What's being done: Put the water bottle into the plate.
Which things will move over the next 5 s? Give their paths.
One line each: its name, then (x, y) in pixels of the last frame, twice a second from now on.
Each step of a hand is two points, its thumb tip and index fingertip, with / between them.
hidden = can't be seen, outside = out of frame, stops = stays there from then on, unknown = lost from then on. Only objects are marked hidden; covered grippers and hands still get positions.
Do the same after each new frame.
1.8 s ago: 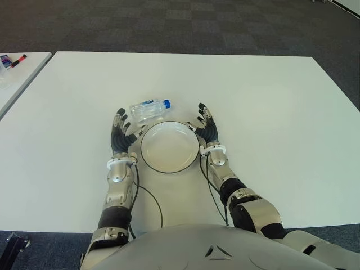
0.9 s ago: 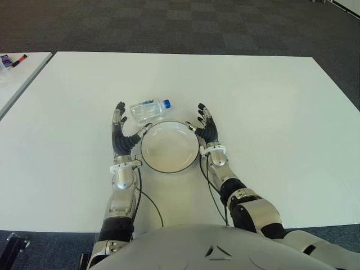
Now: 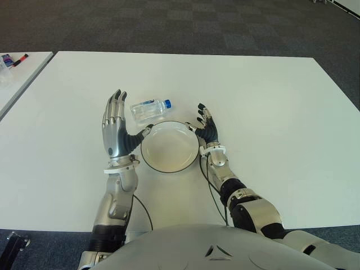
left robot hand: (152, 125)/(125, 92) (150, 120)/(129, 85) (148, 114)/(133, 79) (148, 114)/(140, 80) (146, 115)/(140, 82) (147, 117)/(142, 85) (149, 117)/(143, 85) (150, 117)/(145, 85) (150, 120)/(147, 88) (151, 122)/(150, 92) (150, 124)/(152, 95)

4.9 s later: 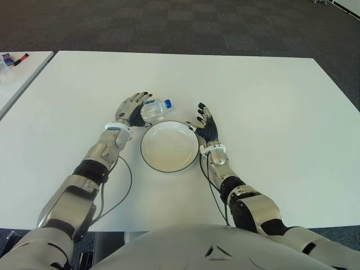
left robot hand: (151, 124)/(152, 94) (149, 125)/(153, 98) (149, 125)/(154, 101) (149, 125)/(154, 101) (149, 124)/(154, 101) (150, 124)/(154, 101) (151, 123)/(156, 99) (151, 123)/(161, 98) (151, 122)/(164, 98) stops

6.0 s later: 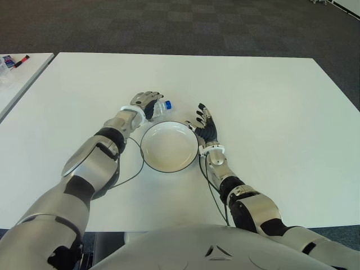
left robot hand: (153, 120)/(163, 96) (153, 120)/(163, 96) (154, 120)/(163, 97) (158, 117)/(163, 98) stops

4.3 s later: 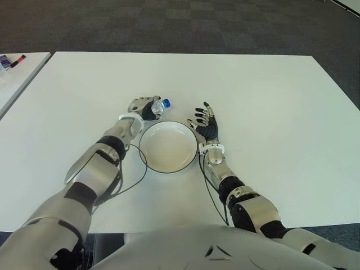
clear water bottle with blue cap: (149, 110) (150, 110) (150, 110) (149, 110) (148, 110) (148, 110) (146, 110) (146, 105) (146, 94) (147, 90) (149, 87)
left robot hand: (160, 116)/(160, 98) (160, 116)/(160, 97) (160, 116)/(160, 97) (160, 116)/(160, 97) (159, 116)/(159, 97) (158, 116)/(159, 97) (156, 115)/(156, 97) (155, 110)/(154, 90) (156, 99)/(152, 77) (157, 95)/(152, 70) (159, 92)/(153, 65)

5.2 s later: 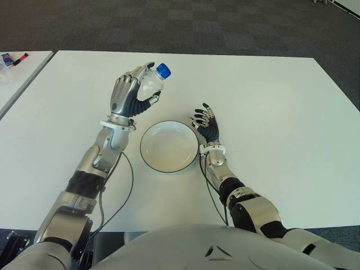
clear water bottle with blue cap: (150, 86) (156, 93) (158, 110) (159, 122) (160, 128) (162, 133) (165, 134) (165, 134) stops
left robot hand: (160, 92)/(154, 63) (168, 100)/(162, 67) (169, 115)/(163, 87) (169, 126)/(164, 101) (170, 132)/(165, 108) (171, 137)/(166, 115) (174, 139)/(170, 117) (174, 138)/(169, 116) (174, 137)/(170, 115) (174, 137)/(170, 115) (172, 136)/(167, 114)

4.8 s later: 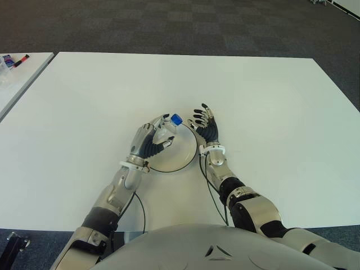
left robot hand: (173, 137)/(169, 115) (171, 134)/(165, 113) (170, 134)/(164, 112) (171, 134)/(164, 112) (171, 135)/(164, 112) (171, 139)/(164, 114) (173, 146)/(163, 115) (173, 147)/(163, 114) (173, 147)/(163, 114) (172, 147)/(162, 114) (169, 144)/(157, 111)

